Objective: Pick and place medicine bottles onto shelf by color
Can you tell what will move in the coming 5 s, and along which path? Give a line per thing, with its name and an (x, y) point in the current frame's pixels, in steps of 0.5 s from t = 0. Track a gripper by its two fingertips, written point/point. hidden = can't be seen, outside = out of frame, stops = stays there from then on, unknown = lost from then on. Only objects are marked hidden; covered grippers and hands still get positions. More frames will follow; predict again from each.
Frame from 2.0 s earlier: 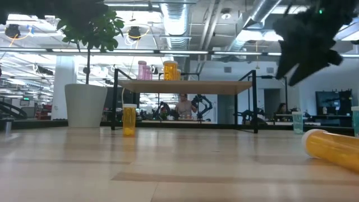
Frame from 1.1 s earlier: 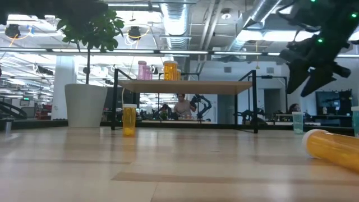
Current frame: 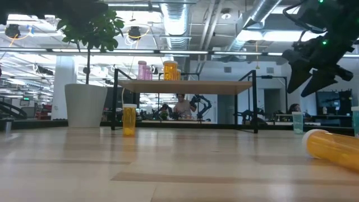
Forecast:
teal medicine bottle: (298, 123) (298, 123) (298, 123) (298, 123) (298, 123) (298, 123) (298, 123) (295, 117) (280, 92) (253, 58) (221, 56)
robot's right gripper: (287, 91)/(301, 95) (287, 93)/(302, 97) (289, 100)/(305, 102) (288, 100)/(305, 102) (288, 105)/(304, 107) (286, 112)/(303, 112) (287, 115)/(301, 115) (290, 115)/(298, 115) (273, 81)/(281, 84) (250, 48)/(257, 51) (217, 44)/(223, 47)

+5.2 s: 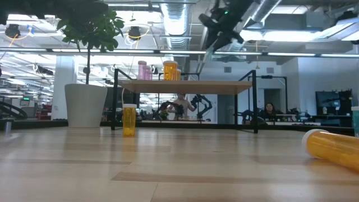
teal medicine bottle: (209, 55) (206, 62) (202, 68) (199, 75) (196, 77) (198, 79) stops
robot's right gripper: (206, 48)/(211, 51) (195, 66)/(201, 68) (196, 69)/(202, 71) (196, 69)/(201, 71) (193, 72)/(199, 74) (194, 74)/(200, 75) (197, 75)/(202, 76) (196, 76)/(204, 77) (195, 68)/(205, 70) (198, 44)/(207, 48) outside/(243, 2)

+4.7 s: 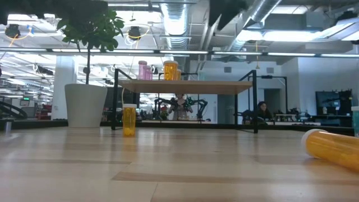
robot's right gripper: (209, 27)/(219, 31) outside (275, 29)/(286, 46) (248, 22)/(249, 47) (260, 56)/(265, 77) (275, 49)/(279, 72) (286, 53)/(292, 75) (343, 82)/(355, 85) (354, 99)/outside (357, 108)/outside (355, 107)/outside

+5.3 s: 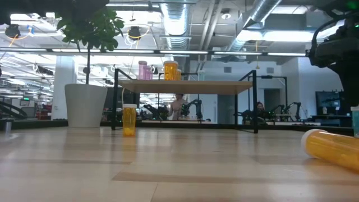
teal medicine bottle: (357, 122) (357, 122) (357, 122) (345, 113) (290, 78) (228, 49) (210, 53) (205, 65) (202, 69) stops
robot's right gripper: (354, 107)/outside (356, 110)/outside outside (358, 110)/outside (283, 66)/(291, 71) (232, 35)/(238, 42) (210, 42)/(216, 47) (205, 55)/(210, 58) (202, 62)/(207, 64) stops

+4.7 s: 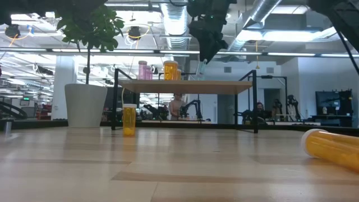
robot's right gripper: (202, 61)/(206, 63) (204, 62)/(208, 64) (202, 66)/(206, 68) (203, 74)/(207, 75) (206, 67)/(211, 68) (214, 39)/(219, 42) (295, 33)/(300, 38) outside outside outside outside

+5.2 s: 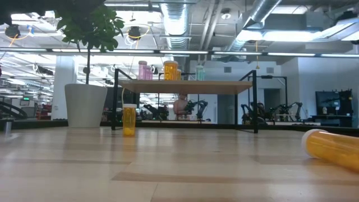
teal medicine bottle: hidden hidden hidden (228, 50) (208, 52) (193, 54) (200, 56) (204, 57) (204, 58) (205, 58) (201, 62)
robot's left gripper: outside outside outside outside outside (108, 5)/outside stops
robot's right gripper: outside outside (282, 65)/(290, 72) (219, 33)/(225, 37) (191, 46)/(195, 48) (197, 45)/(201, 48) (206, 44)/(210, 46) (202, 49)/(206, 52) (204, 49)/(208, 51) (203, 45)/(207, 47) (195, 59)/(200, 61)

